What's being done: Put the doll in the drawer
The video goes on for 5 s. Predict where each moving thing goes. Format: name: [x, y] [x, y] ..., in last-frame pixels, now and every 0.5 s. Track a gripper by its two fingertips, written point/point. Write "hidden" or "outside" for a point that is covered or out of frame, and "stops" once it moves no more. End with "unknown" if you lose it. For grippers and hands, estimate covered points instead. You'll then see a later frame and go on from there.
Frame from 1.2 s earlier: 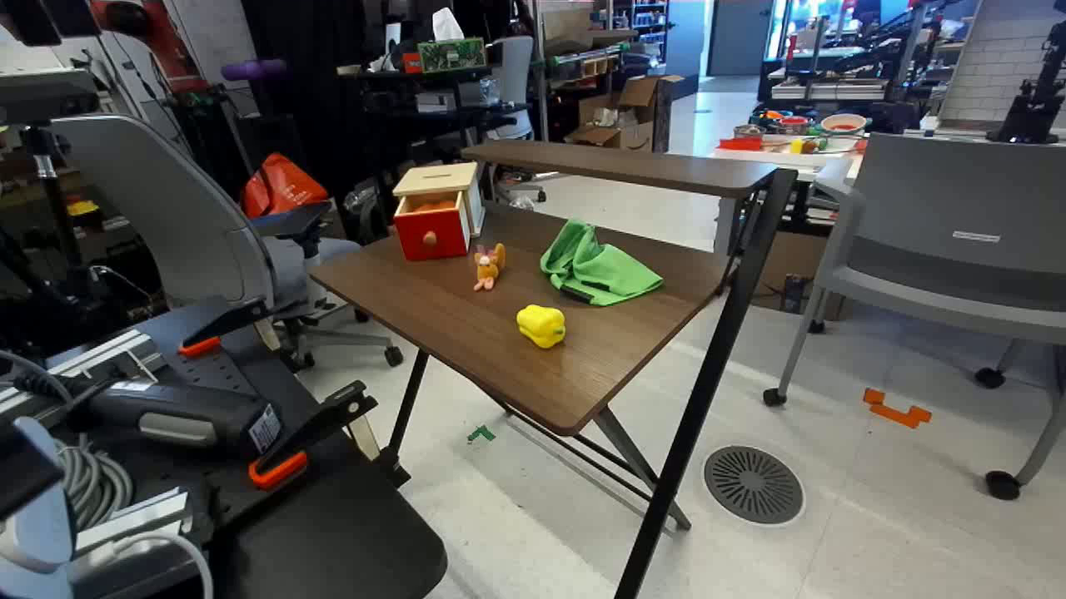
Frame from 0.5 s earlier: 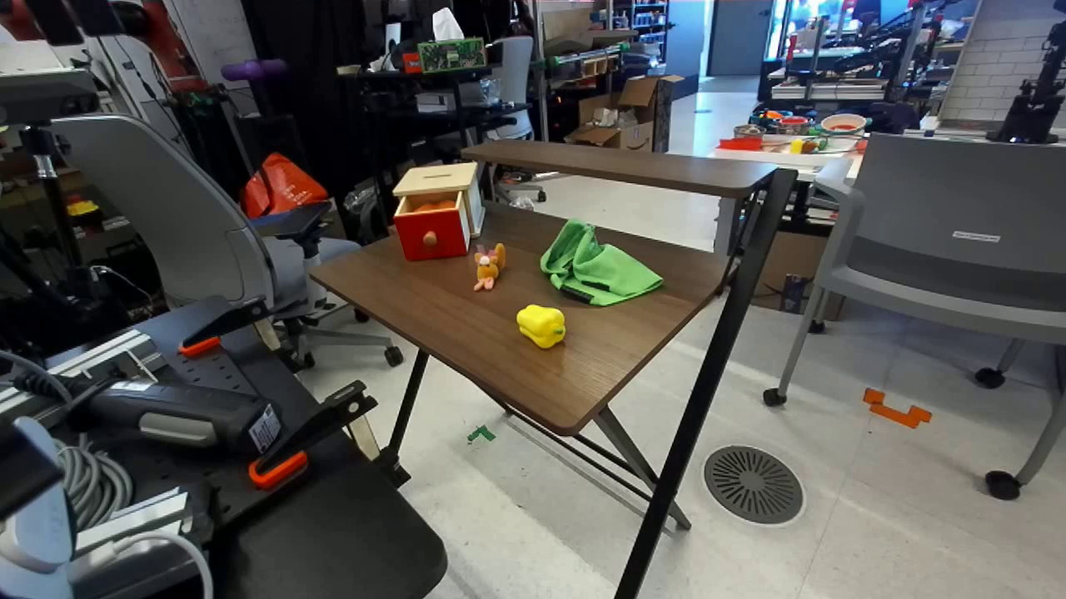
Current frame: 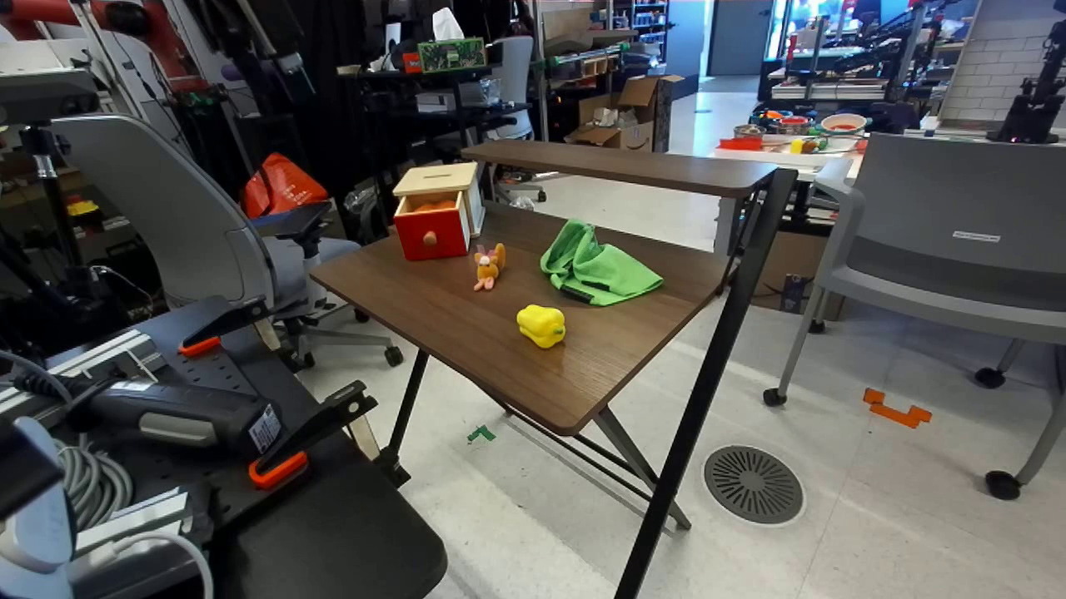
small orange and pink doll: [488, 266] [488, 266] [488, 266] [488, 266] [488, 266] [488, 266] [488, 266] [487, 265] [484, 252] [475, 217] [428, 160]
gripper: [305, 97]/[269, 93] [426, 160]/[392, 149] [504, 235]/[474, 219] [521, 269]/[492, 252] [507, 252]/[491, 242] [513, 247]/[486, 232] [506, 253]/[475, 236] [503, 274]/[485, 263] [498, 272]/[493, 269] [491, 224]/[485, 221] [444, 167]/[439, 164]

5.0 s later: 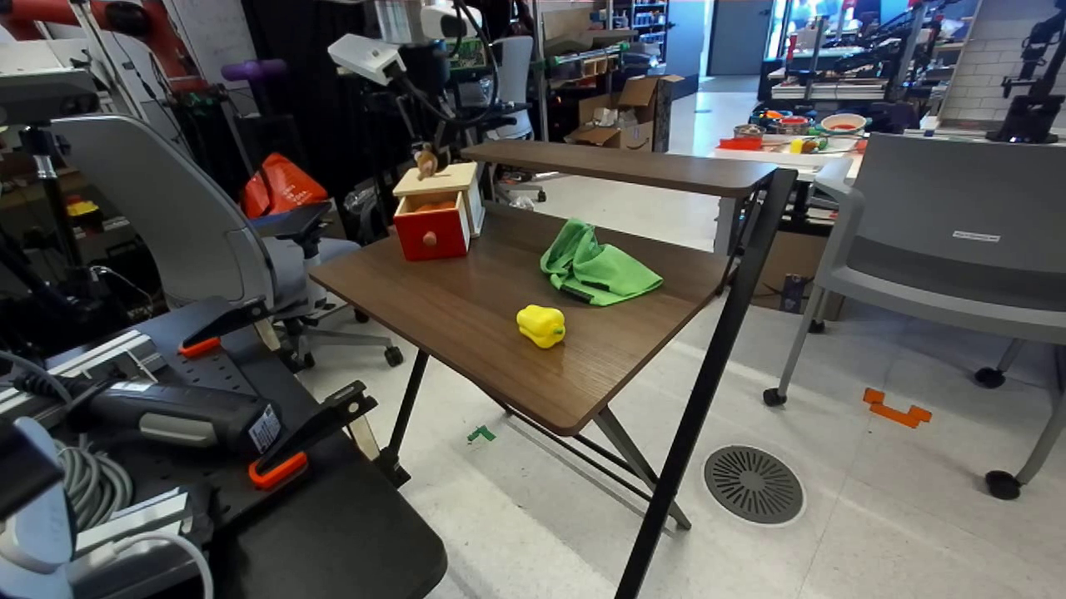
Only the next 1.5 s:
small orange and pink doll: [428, 160] [403, 187] [415, 199] [422, 204]
gripper: [444, 167]/[439, 164] [411, 195]/[408, 192] [428, 205]/[425, 202] [437, 209]/[428, 196]

